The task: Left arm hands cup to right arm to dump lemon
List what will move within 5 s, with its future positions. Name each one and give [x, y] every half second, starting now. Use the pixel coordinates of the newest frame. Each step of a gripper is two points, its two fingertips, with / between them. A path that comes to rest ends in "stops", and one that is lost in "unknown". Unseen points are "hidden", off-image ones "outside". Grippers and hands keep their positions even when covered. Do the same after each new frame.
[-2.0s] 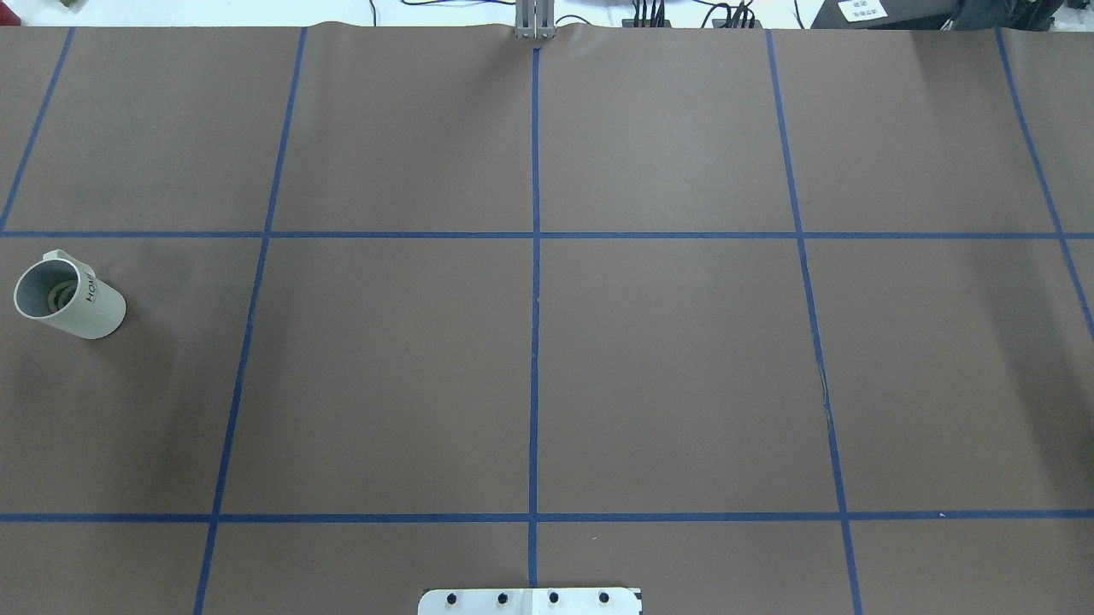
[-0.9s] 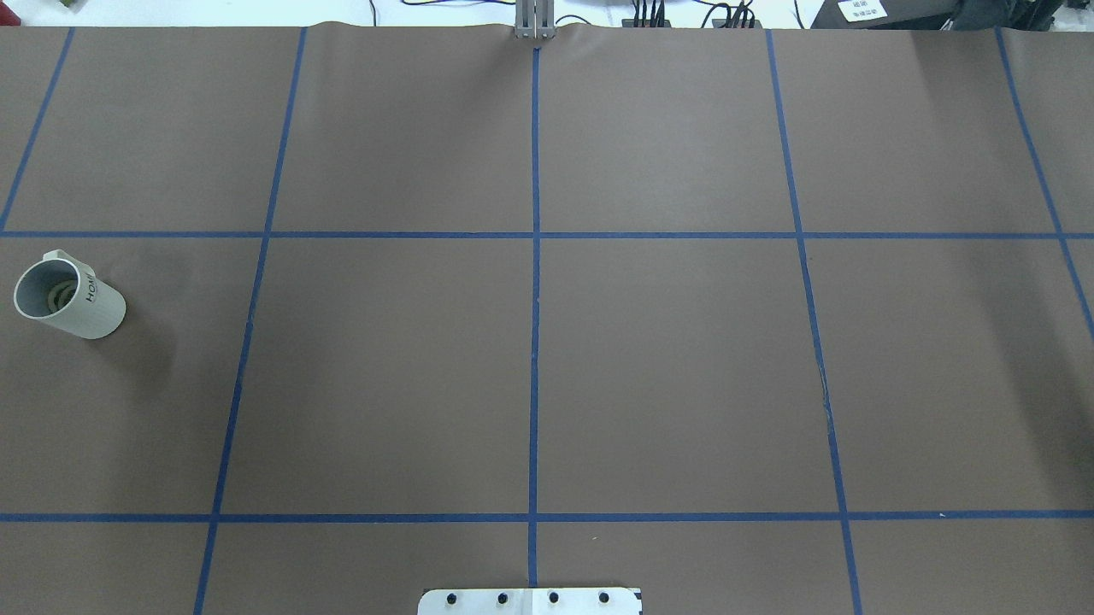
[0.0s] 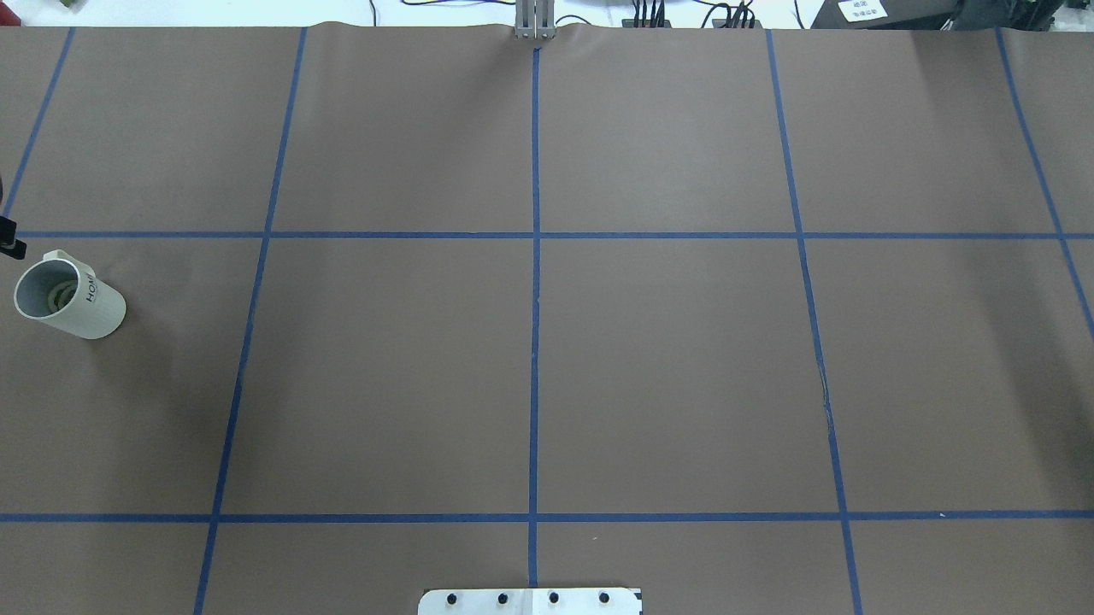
white mug: [70, 297] [70, 297] [70, 297] [85, 282] [103, 264] [157, 197] [255, 137] [379, 147] [427, 156] [471, 166] [514, 164]
robot's left gripper: outside/[23, 254] outside/[55, 272] [7, 295]/[64, 291] [46, 297]/[57, 296] [67, 273]/[70, 272] [113, 201]/[116, 200] [216, 146]/[220, 145] [343, 157]/[346, 155] [397, 177]/[400, 175] [439, 180]/[442, 178] [486, 180]/[489, 178]
robot's right gripper: outside outside outside outside outside outside outside [1031, 161]/[1081, 136] [875, 160]/[930, 138] [784, 183]/[831, 152] [668, 230]/[716, 190]

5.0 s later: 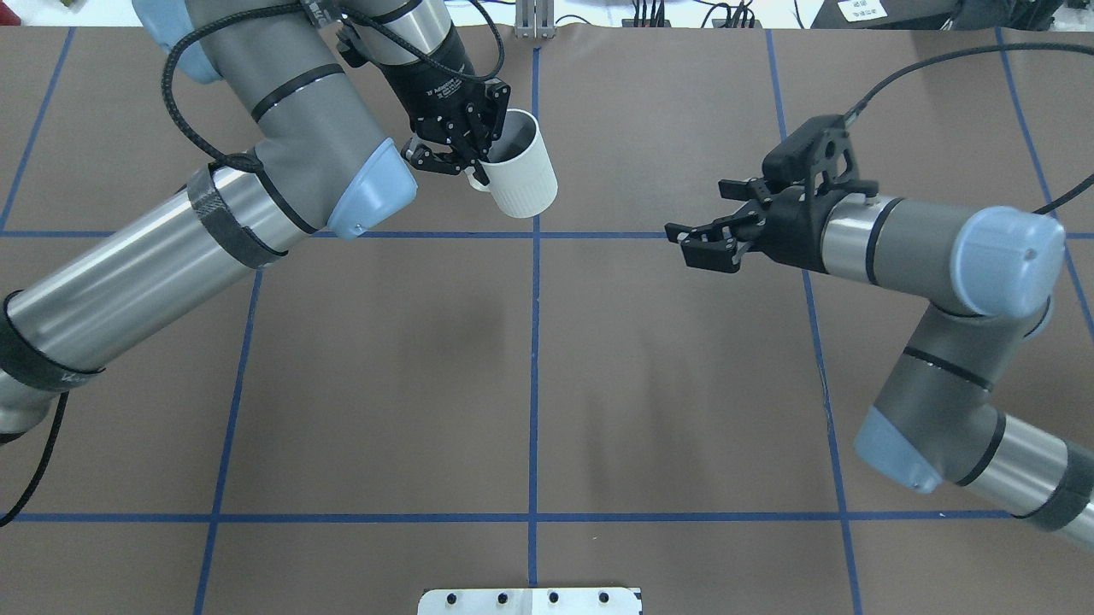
white mug: [515, 164] [540, 187] [558, 211] [580, 234] [592, 241] [605, 245] [609, 249] [609, 249] [607, 251] [609, 248] [635, 226]
robot's left gripper: [487, 181]/[489, 179] [508, 201]/[511, 199] [527, 226]/[530, 224] [547, 247]/[550, 245] [559, 253]/[562, 251] [571, 259]/[574, 257] [576, 266]/[579, 264] [578, 267]/[580, 265] [576, 270]/[588, 262] [550, 280]/[613, 237] [542, 265]/[607, 220]
robot's right gripper: [665, 232]/[714, 191] [603, 278]/[653, 231] [587, 285]/[638, 237] [587, 286]/[637, 239] [586, 290]/[635, 242] [584, 290]/[633, 243] [584, 290]/[633, 243] [583, 290]/[631, 244] [583, 287]/[629, 245] [585, 286]/[629, 245] [612, 265]/[657, 226]

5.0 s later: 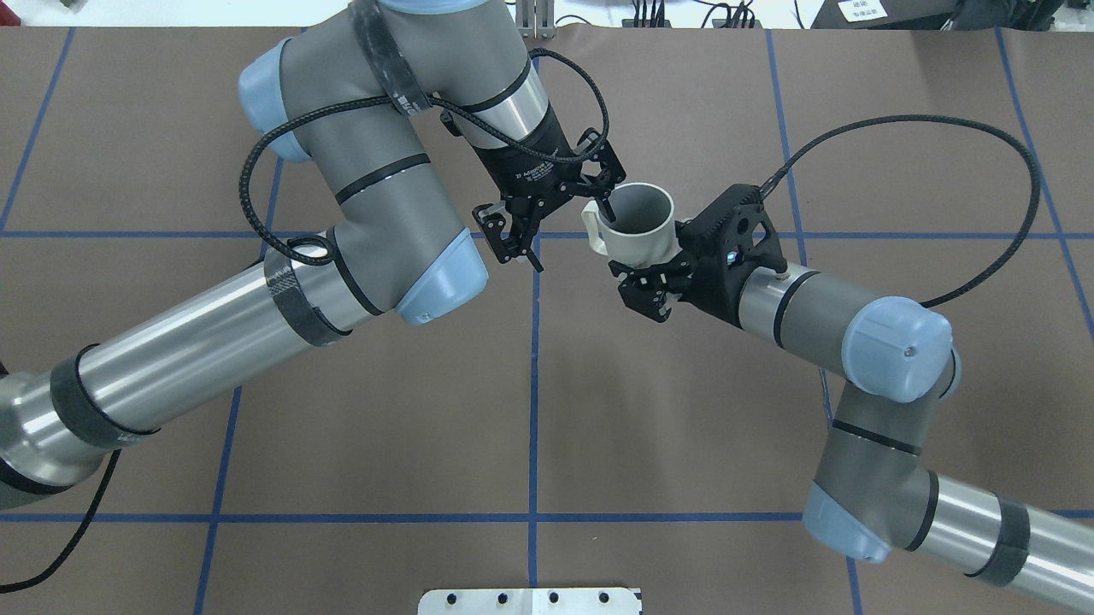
white mug: [636, 226] [806, 161] hidden hidden hidden hidden hidden hidden hidden hidden hidden
robot's left gripper: [541, 264]/[606, 219] [523, 232]/[587, 185] [518, 218]/[582, 169] [512, 206]/[576, 157] [509, 197]/[573, 147] [509, 190]/[573, 139] [506, 181]/[570, 129] [498, 164]/[561, 112] [491, 152]/[554, 100] [488, 143]/[551, 91] [496, 134]/[561, 82]
robot's right gripper: [614, 263]/[659, 224] [766, 190]/[819, 158] [970, 163]/[1036, 136] outside outside outside outside outside outside outside outside

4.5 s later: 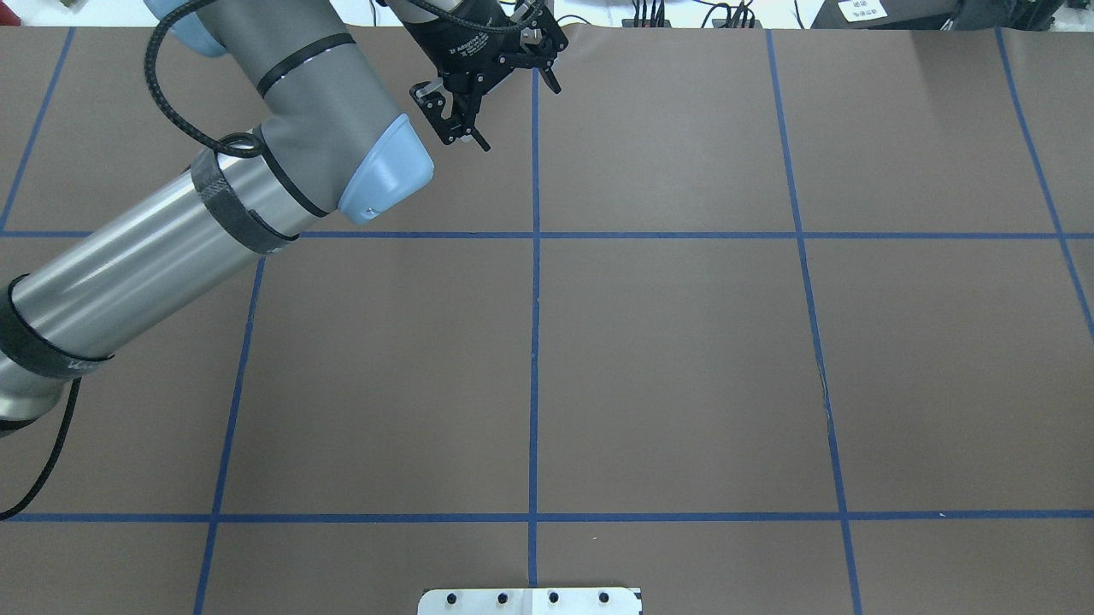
robot's left gripper: [488, 143]/[552, 91] [495, 134]/[560, 82] [503, 128]/[570, 76] [509, 113]/[578, 61] [510, 108]/[579, 57] [511, 109]/[580, 59] [510, 111]/[579, 62] [509, 117]/[577, 69] [508, 122]/[575, 75] [500, 130]/[566, 85] [482, 137]/[548, 97]

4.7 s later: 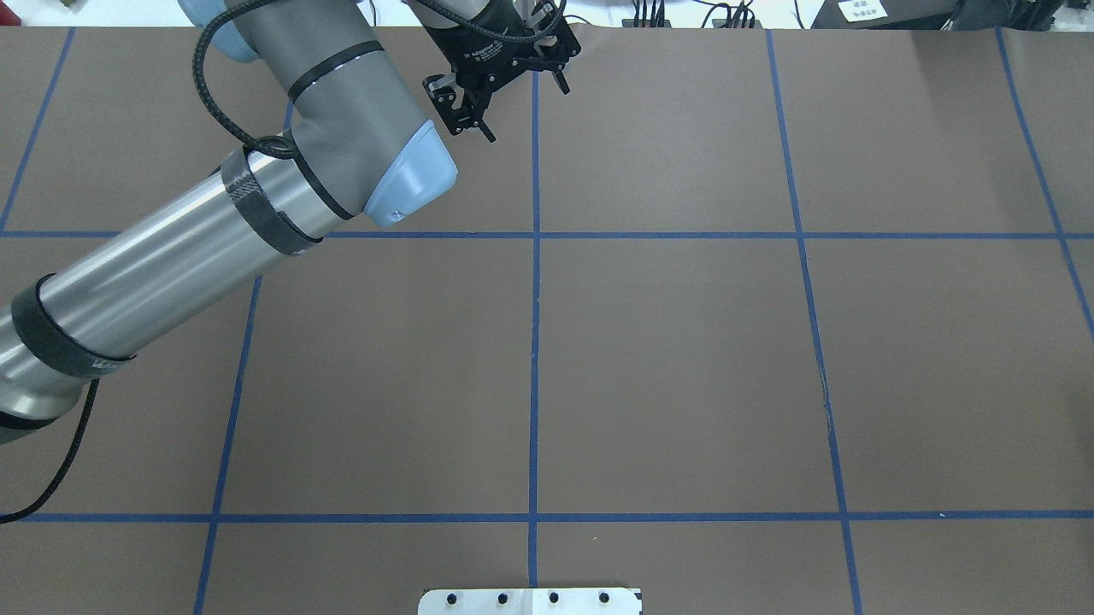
white mug: hidden hidden hidden [903, 51] [768, 108] [646, 161] [615, 178] stops
robot's left gripper: [493, 133]/[560, 90] [472, 142]/[536, 103] [469, 142]/[533, 104] [468, 143]/[532, 104] [466, 142]/[530, 103] [463, 146]/[528, 104] [466, 156]/[532, 114] [489, 172]/[556, 131] [514, 200]/[583, 162] [535, 212]/[597, 179] [554, 205]/[601, 180]
robot's right gripper: outside outside [1071, 52]/outside [870, 92]/[934, 62] [729, 165]/[788, 131] [622, 203]/[679, 167] [597, 217]/[654, 182] [591, 218]/[647, 183] stops

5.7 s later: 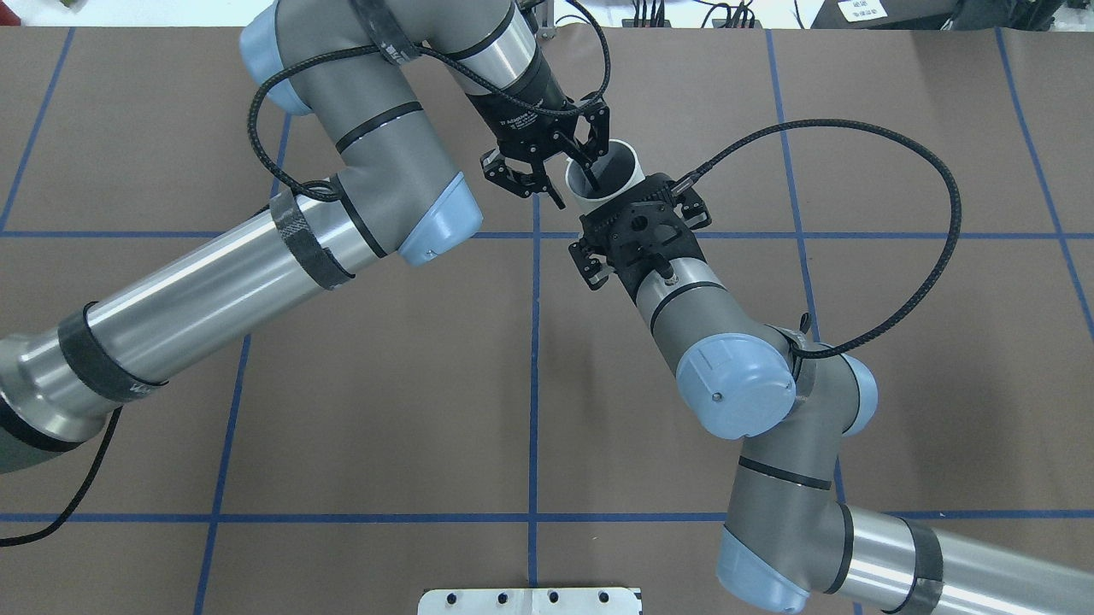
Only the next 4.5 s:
white mug: [607, 179] [607, 179] [607, 179] [609, 179] [609, 177] [605, 167] [581, 137] [521, 89] [421, 48] [284, 79]
robot's left gripper: [563, 202]/[595, 185] [565, 202]/[592, 187] [566, 201]/[589, 189] [570, 202]/[589, 192] [580, 200]/[583, 199] [576, 192]/[579, 191] [550, 147]/[552, 145] [494, 110]/[496, 108] [392, 43]/[394, 42] [239, 76]/[242, 75]
robot's right gripper: [587, 218]/[644, 183] [587, 218]/[644, 184] [587, 218]/[644, 184] [587, 218]/[644, 184] [585, 221]/[650, 182] [588, 221]/[652, 183] [591, 221]/[654, 183] [630, 209]/[692, 170] [744, 173]/[804, 140] [851, 171]/[915, 145]

